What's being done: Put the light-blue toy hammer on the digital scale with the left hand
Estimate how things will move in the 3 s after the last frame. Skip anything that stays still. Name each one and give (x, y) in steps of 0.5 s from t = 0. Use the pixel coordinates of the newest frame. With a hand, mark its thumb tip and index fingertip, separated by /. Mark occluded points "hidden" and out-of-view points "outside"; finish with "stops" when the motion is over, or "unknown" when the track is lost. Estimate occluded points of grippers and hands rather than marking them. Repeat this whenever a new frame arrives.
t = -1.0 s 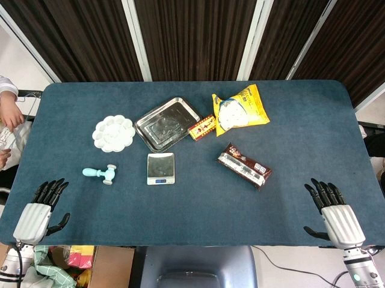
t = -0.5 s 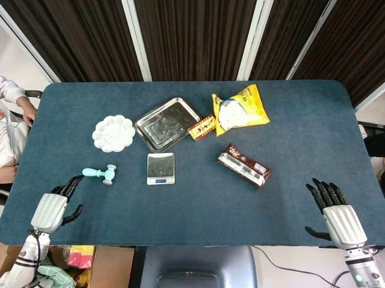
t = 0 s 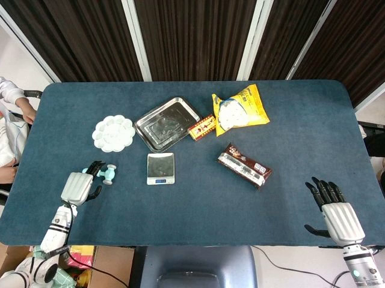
light-blue toy hammer: (100, 174) (100, 174) (103, 170) (112, 163) (150, 161) (153, 164) (154, 164)
left robot hand: (100, 187)/(105, 163) (96, 180)/(99, 164) (100, 176)/(100, 165) (110, 167)/(109, 159) (147, 167)/(147, 157) (150, 169)/(150, 158) (152, 169)/(153, 152)

